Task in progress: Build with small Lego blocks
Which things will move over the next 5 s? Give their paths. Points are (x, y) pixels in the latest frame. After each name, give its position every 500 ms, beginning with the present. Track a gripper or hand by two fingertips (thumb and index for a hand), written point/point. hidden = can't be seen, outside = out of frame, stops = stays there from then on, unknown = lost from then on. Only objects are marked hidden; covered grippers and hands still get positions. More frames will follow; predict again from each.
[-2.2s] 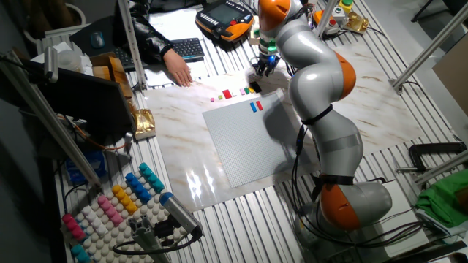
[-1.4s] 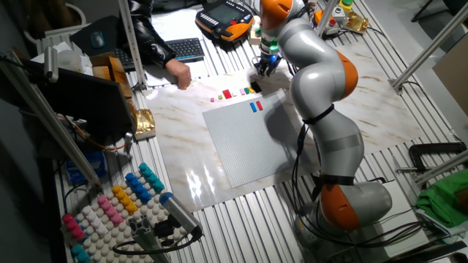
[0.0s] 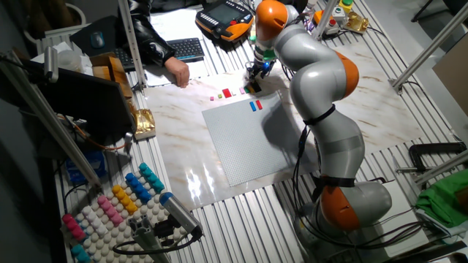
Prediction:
robot gripper: (250, 80)/(258, 79) (250, 82)/(258, 81) (249, 85)/(257, 84) (251, 85)/(259, 84) (254, 84)/(262, 83) (254, 85)/(263, 84) stops

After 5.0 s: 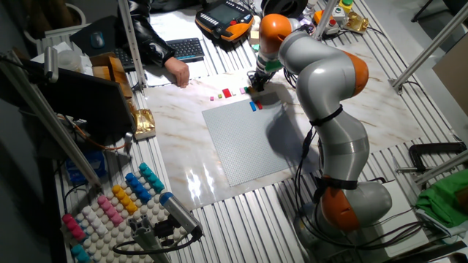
black Lego brick: (259, 87) (259, 86) (260, 85) (260, 85) (260, 90) (258, 95) (257, 101) stops
robot gripper: (255, 88)/(263, 86) (256, 87)/(263, 85) (256, 86)/(263, 84) (256, 85)/(263, 83) (256, 90)/(263, 88) (255, 96)/(262, 94) (253, 102)/(261, 100) (253, 105)/(260, 103) stops

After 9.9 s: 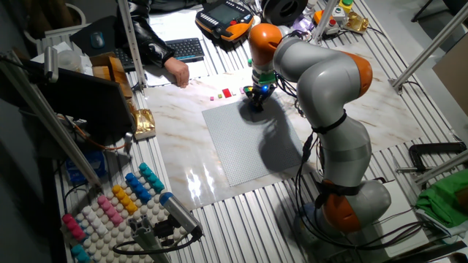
human hand: (188, 80)/(185, 87) (188, 80)/(185, 87) (187, 71)/(184, 79) (184, 32)/(182, 41) (186, 10)/(184, 17) stops

